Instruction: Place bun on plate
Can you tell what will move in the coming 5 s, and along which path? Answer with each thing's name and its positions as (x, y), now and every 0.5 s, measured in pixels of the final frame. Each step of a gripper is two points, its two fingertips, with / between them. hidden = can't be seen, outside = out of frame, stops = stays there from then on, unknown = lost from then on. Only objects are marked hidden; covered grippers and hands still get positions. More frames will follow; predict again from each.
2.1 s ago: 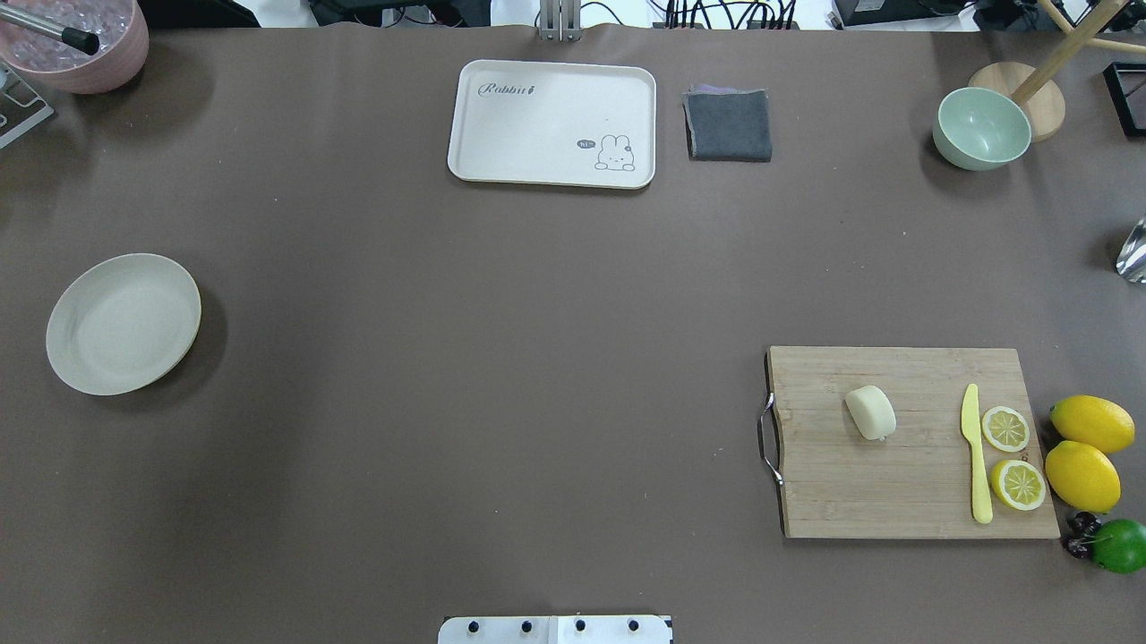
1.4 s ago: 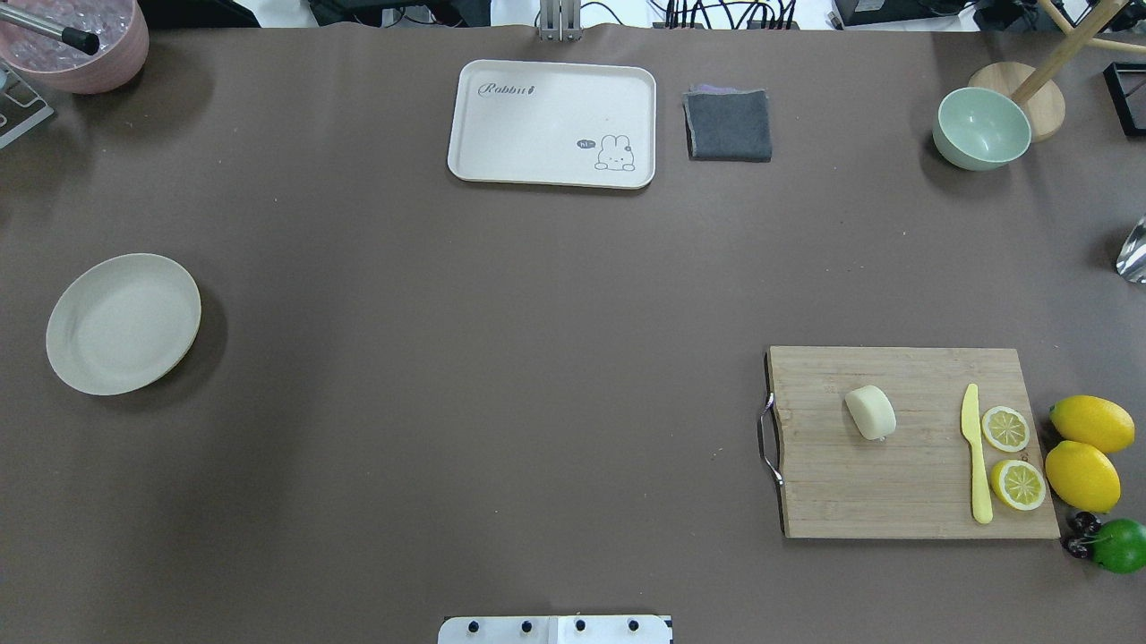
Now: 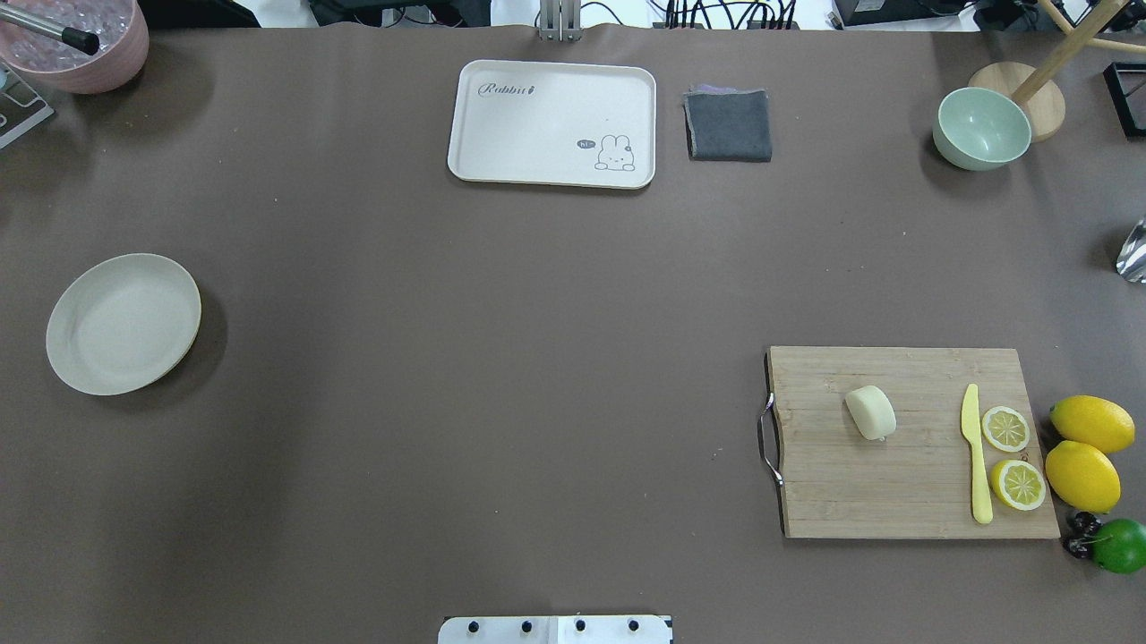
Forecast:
round cream plate: (124, 324) (124, 324) (124, 324) (124, 324) (124, 324) (124, 324) (124, 324) (124, 324) (144, 313) (169, 299) (190, 289)
robot's left gripper: outside outside outside outside outside outside outside/(29, 281) (34, 294)/(84, 296) (61, 306)/(96, 309) (91, 300)/(93, 300) (167, 277)/(169, 276)

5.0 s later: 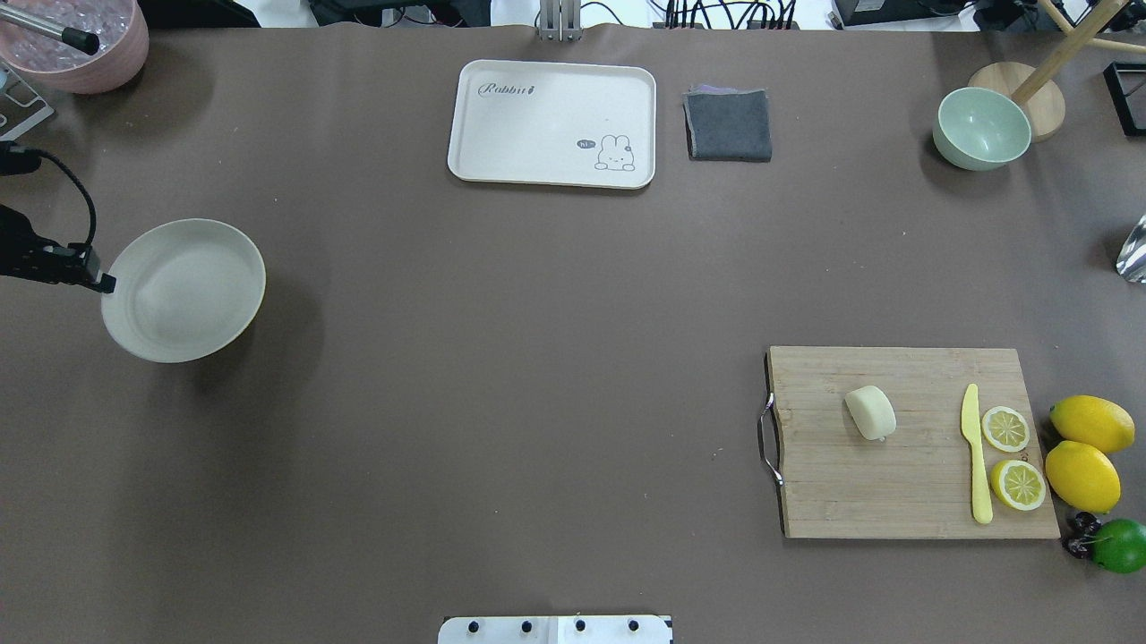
round cream plate: (183, 290) (394, 287) (499, 317) (551, 334) (556, 338) (556, 341) stops
white steamed bun: (870, 411) (870, 411) (870, 411) (870, 411) (870, 411) (871, 412) (872, 413) (851, 405) (758, 376) (635, 352) (559, 345)
robot's left gripper: (163, 277)/(165, 276) (324, 304)/(326, 303) (442, 346)/(444, 345) (475, 352)/(478, 351) (480, 356)/(482, 355) (480, 360)/(483, 359) (481, 359)/(483, 358) (454, 353)/(498, 338) (366, 334)/(428, 315) (261, 336)/(325, 324) (238, 334)/(302, 323)
robot's right gripper: outside (1078, 283)/(1142, 274) (929, 301)/(996, 293) (845, 366)/(913, 349) (835, 401)/(899, 381) (842, 412)/(898, 394) (856, 417)/(891, 405) (854, 408)/(865, 405) (766, 373)/(772, 372) (620, 343)/(629, 342) (551, 345)/(561, 346)

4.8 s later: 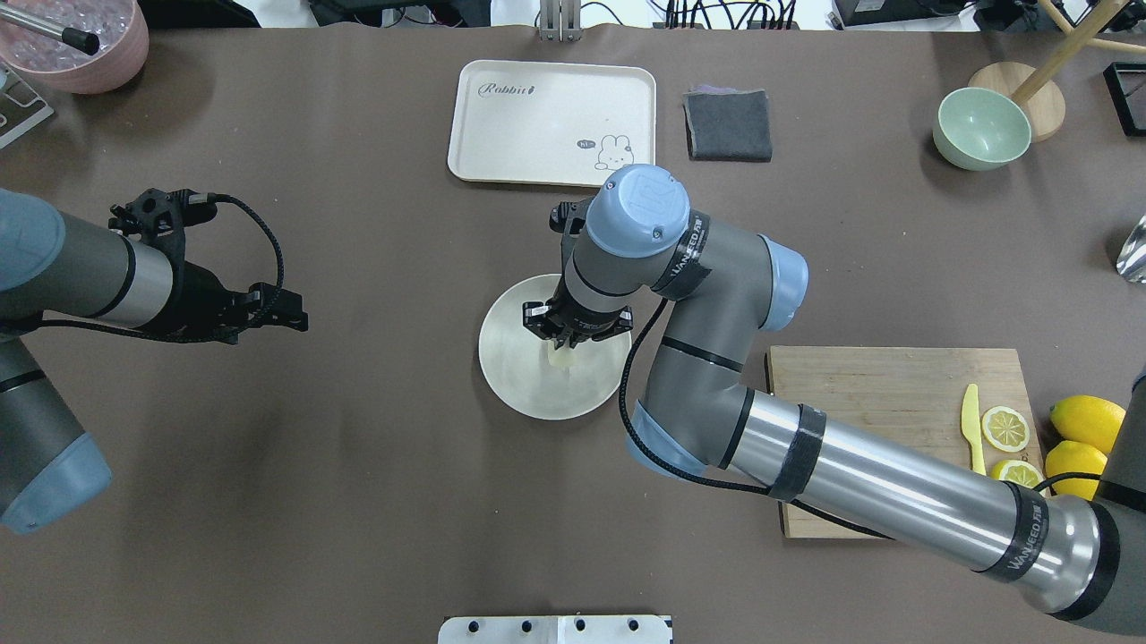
robot's left gripper: (240, 334)/(304, 323) (238, 334)/(302, 323) (238, 333)/(302, 322) (158, 301)/(222, 294) outside/(28, 283) outside outside outside stops
robot's right gripper: (562, 343)/(571, 343) (542, 354)/(557, 354) (517, 352)/(580, 353) (613, 313)/(682, 312) (873, 283)/(939, 272) outside outside outside stops

